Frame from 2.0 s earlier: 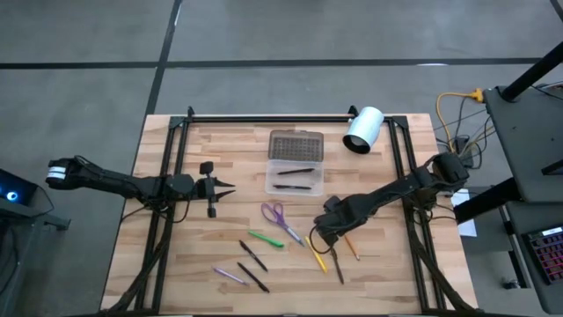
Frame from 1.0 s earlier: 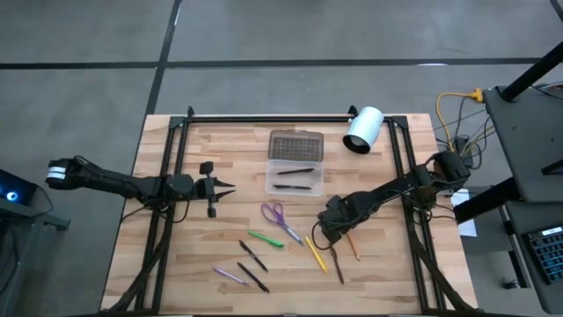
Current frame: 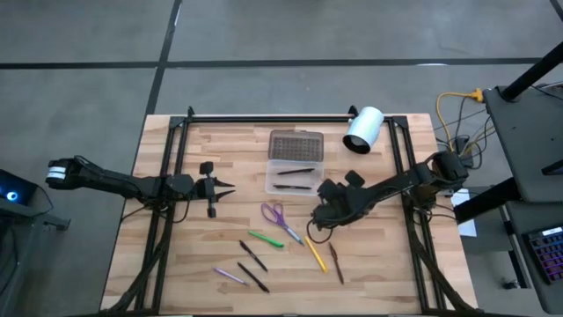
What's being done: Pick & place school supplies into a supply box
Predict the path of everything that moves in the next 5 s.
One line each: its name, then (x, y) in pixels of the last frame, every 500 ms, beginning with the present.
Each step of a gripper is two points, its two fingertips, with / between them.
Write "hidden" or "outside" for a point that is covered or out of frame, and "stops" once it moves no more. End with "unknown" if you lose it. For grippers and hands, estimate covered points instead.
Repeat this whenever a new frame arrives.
orange pencil: hidden (311, 185) (304, 181) (298, 177) stops
robot's right gripper: (331, 187)/(331, 187) (303, 182)/(303, 182) (283, 178)/(283, 178) (286, 175)/(286, 175) (287, 176)/(287, 174) (289, 181)/(289, 180) (284, 206)/(284, 204) (298, 239)/(299, 237) (307, 244)/(308, 242) stops

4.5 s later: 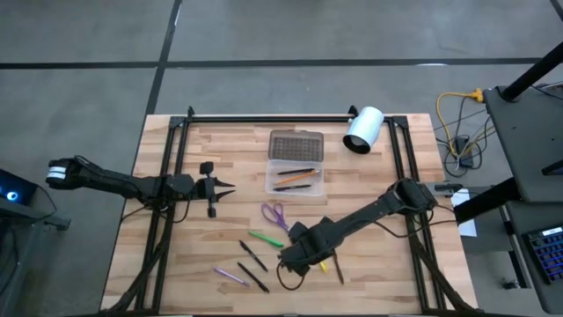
yellow pen: (316, 254) (316, 254) (316, 254) (318, 249) (319, 248) (319, 247) (319, 246) hidden hidden (297, 182) hidden
robot's right gripper: (310, 248)/(311, 246) (308, 246)/(310, 245) (309, 248)/(311, 246) (311, 245)/(312, 244) (311, 245)/(312, 243) (312, 242)/(312, 242) (308, 231)/(308, 230) (295, 211)/(295, 211) (288, 190)/(288, 190) (290, 175)/(290, 174) (291, 171)/(292, 170)

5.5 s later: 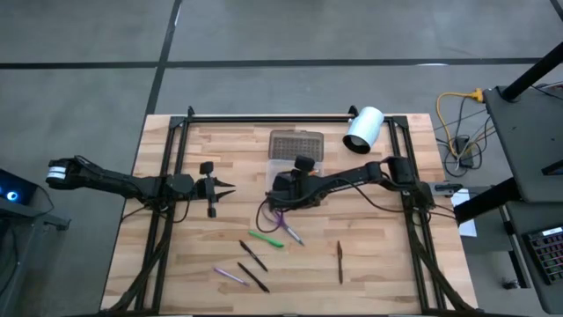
robot's right gripper: (293, 174)/(294, 172) (293, 205)/(293, 203) (297, 224)/(299, 223) (305, 250)/(308, 249) (323, 267)/(325, 266) (333, 265)/(336, 265) (336, 269)/(338, 269) (339, 267)/(341, 267) stops

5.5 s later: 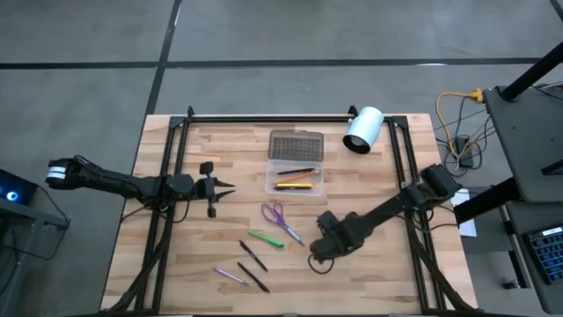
brown pen: hidden (318, 212) (309, 203) (295, 186) (293, 173) (293, 170) (293, 170) (293, 170) (291, 172) (283, 182) (282, 182)
robot's right gripper: (331, 236)/(331, 236) (321, 217)/(321, 217) (311, 201)/(311, 201) (298, 186)/(298, 186) (294, 172)/(294, 172) (293, 169)/(293, 168) (292, 169)/(293, 168) (292, 170)/(293, 168) (292, 170)/(293, 167) (291, 171)/(292, 166) (289, 175)/(290, 171)

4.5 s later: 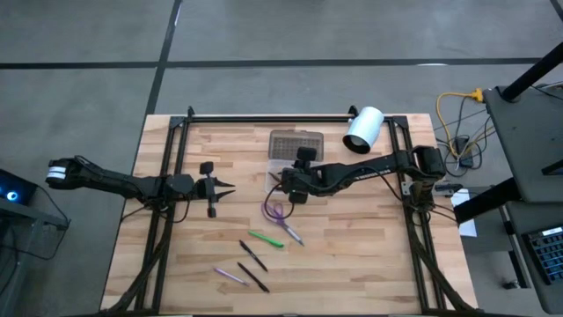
robot's right gripper: (291, 171)/(292, 166) (289, 175)/(290, 171) (288, 198)/(287, 194) (303, 201)/(302, 196) (332, 194)/(332, 190) (356, 190)/(355, 185) (367, 186)/(367, 182) (358, 187)/(358, 182) (355, 191)/(354, 187) stops

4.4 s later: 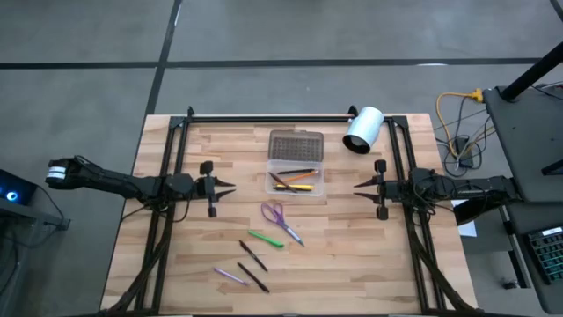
robot's left gripper: (235, 186)/(235, 189) (236, 183)/(237, 186) (238, 175)/(239, 178) (252, 184)/(252, 187) (263, 206)/(263, 209) (255, 232)/(253, 236) (247, 234)/(246, 237) (254, 237)/(253, 240) (256, 238)/(255, 241) (261, 231)/(260, 234) (261, 234)/(260, 237)

